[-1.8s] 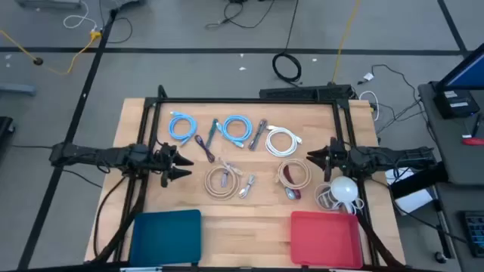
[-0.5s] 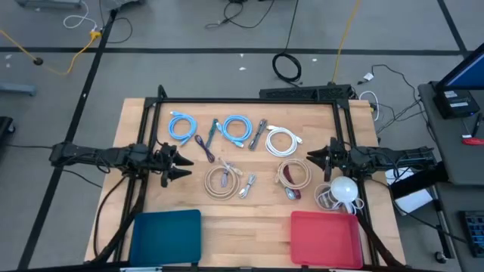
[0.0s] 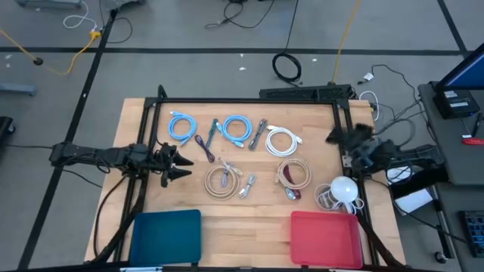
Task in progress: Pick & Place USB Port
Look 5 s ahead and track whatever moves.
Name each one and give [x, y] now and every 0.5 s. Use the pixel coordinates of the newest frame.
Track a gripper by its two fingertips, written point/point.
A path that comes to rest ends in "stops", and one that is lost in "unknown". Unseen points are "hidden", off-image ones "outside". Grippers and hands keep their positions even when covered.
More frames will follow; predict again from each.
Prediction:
teal bundled USB cable: [212, 133] [212, 133] [212, 133] [212, 133] [212, 133] [212, 133] [212, 133] [206, 131] [196, 142] [185, 184] [179, 221]
robot's left gripper: [194, 165]/[192, 173] [194, 165]/[192, 173] [184, 130]/[180, 130] [159, 103]/[157, 110] [199, 117]/[208, 123] [212, 119]/[220, 126] [207, 129]/[215, 135] [210, 132]/[212, 133] [199, 130]/[200, 130] [185, 190]/[186, 191] [177, 229]/[178, 230]
robot's right gripper: [338, 124]/[334, 123] [333, 133]/[330, 128] [292, 135]/[290, 131] [286, 128]/[284, 125] [282, 130]/[281, 126] [277, 140]/[276, 137] [277, 140]/[276, 137] [277, 143]/[276, 139] [277, 143]/[276, 139] [279, 159]/[276, 156] [280, 164]/[277, 161]

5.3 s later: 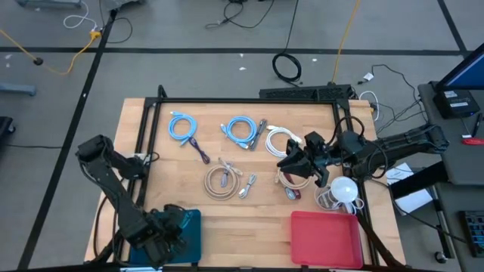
teal bundled USB cable: [180, 226] [222, 198] [244, 192] [252, 192] [257, 184] [258, 189] [285, 202] [323, 218] [328, 232] [328, 236] [328, 236]
robot's left gripper: [180, 230]/[180, 231] [235, 191]/[236, 192] [252, 188]/[252, 188] [257, 192]/[257, 193] [260, 183]/[261, 184] [261, 185]/[261, 187] [231, 235]/[230, 241] [225, 225]/[226, 230] [227, 218]/[229, 223] [227, 217]/[229, 222] [247, 172]/[248, 177]
robot's right gripper: [279, 168]/[276, 165] [274, 185]/[272, 182] [258, 187]/[253, 179] [258, 177]/[252, 169] [257, 177]/[253, 170] [256, 176]/[255, 175] [273, 195]/[273, 195] [316, 221]/[316, 220] [325, 236]/[324, 234] [317, 236]/[316, 229] [320, 161]/[314, 153]

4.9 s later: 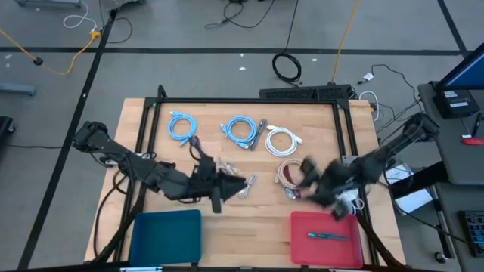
white coiled cable: [282, 141] [282, 141] [282, 141] [282, 141] [282, 141] [282, 141] [282, 143] [283, 146] [275, 128] [273, 119] [269, 120]
robot's left gripper: [246, 178]/[248, 183] [225, 139]/[228, 143] [209, 125]/[213, 128] [211, 129]/[215, 133] [212, 137]/[216, 142] [212, 148]/[215, 153] [211, 151]/[215, 156] [213, 149]/[216, 153] [208, 134]/[213, 137] [228, 119]/[227, 117] [244, 123]/[247, 126]
robot's right gripper: [300, 196]/[295, 187] [290, 109]/[293, 104] [277, 122]/[279, 117] [286, 132]/[288, 127] [285, 129]/[289, 123] [284, 135]/[288, 129] [285, 141]/[288, 135] [289, 139]/[289, 138] [281, 119]/[282, 119] [281, 111]/[282, 110] [273, 116]/[274, 115]

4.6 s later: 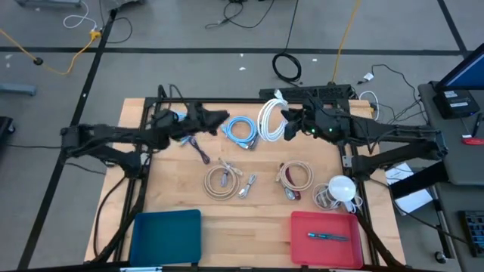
white coiled cable: [273, 118] [268, 121] [263, 123] [259, 126] [259, 127] [257, 127] [221, 154] [187, 208] [177, 225] [173, 232] [169, 240]
robot's left gripper: [229, 116]/[226, 113] [245, 120]/[248, 124] [251, 125]/[255, 129] [250, 126]/[253, 131] [252, 123]/[256, 127] [256, 126]/[257, 126] [205, 158]/[205, 158] [173, 213]/[173, 213] [169, 229]/[169, 229] [167, 241]/[167, 241] [156, 242]/[162, 243]
robot's right gripper: [282, 111]/[283, 110] [270, 117]/[271, 117] [269, 119]/[270, 118] [269, 119]/[271, 118] [268, 120]/[270, 119] [267, 120]/[268, 119] [271, 131]/[272, 123] [274, 130]/[276, 122] [270, 132]/[273, 124] [266, 131]/[270, 124] [262, 133]/[266, 126]

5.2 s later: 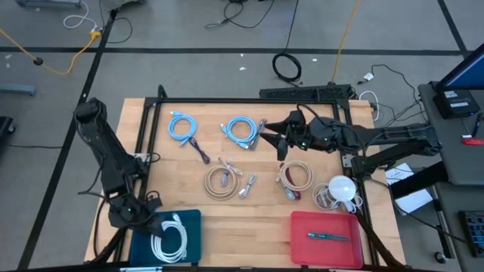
robot's left gripper: [155, 240]/[163, 240] [153, 233]/[161, 233] [161, 181]/[171, 180] [204, 143]/[209, 144] [215, 100]/[221, 106] [228, 133]/[227, 142] [237, 128]/[236, 136] [236, 135]/[235, 143] [236, 143]/[235, 151] [239, 138]/[238, 146] [235, 132]/[234, 140]
robot's right gripper: [260, 134]/[264, 127] [259, 135]/[263, 127] [257, 139]/[262, 132] [253, 147]/[257, 140] [255, 152]/[260, 144] [263, 151]/[269, 144] [263, 158]/[268, 151] [261, 159]/[267, 152] stops

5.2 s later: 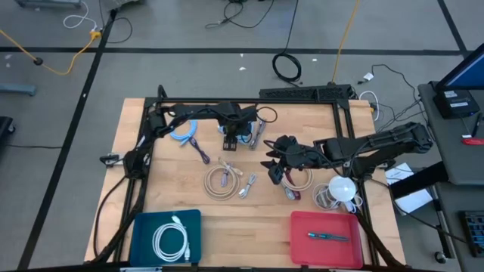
blue coiled cable: [237, 129] [236, 128] [221, 152] [198, 193] [180, 226] [180, 228] [179, 230] stops
robot's left gripper: [231, 135]/[230, 143] [234, 140]/[234, 142] [238, 128]/[239, 129] [218, 198]/[219, 198] [192, 236]/[193, 236] [192, 238]/[193, 239] [194, 237]/[195, 237] [188, 232]/[194, 233] [197, 208]/[204, 209] [201, 182]/[207, 185] [193, 182]/[200, 186]
robot's right gripper: [261, 163]/[266, 155] [260, 161]/[266, 154] [260, 165]/[265, 158] [265, 178]/[268, 169] [268, 186]/[270, 177] [270, 193]/[271, 183] [271, 194]/[272, 184] [273, 194]/[273, 184] [269, 161]/[274, 153] [265, 81]/[271, 82] [234, 72]/[236, 66]

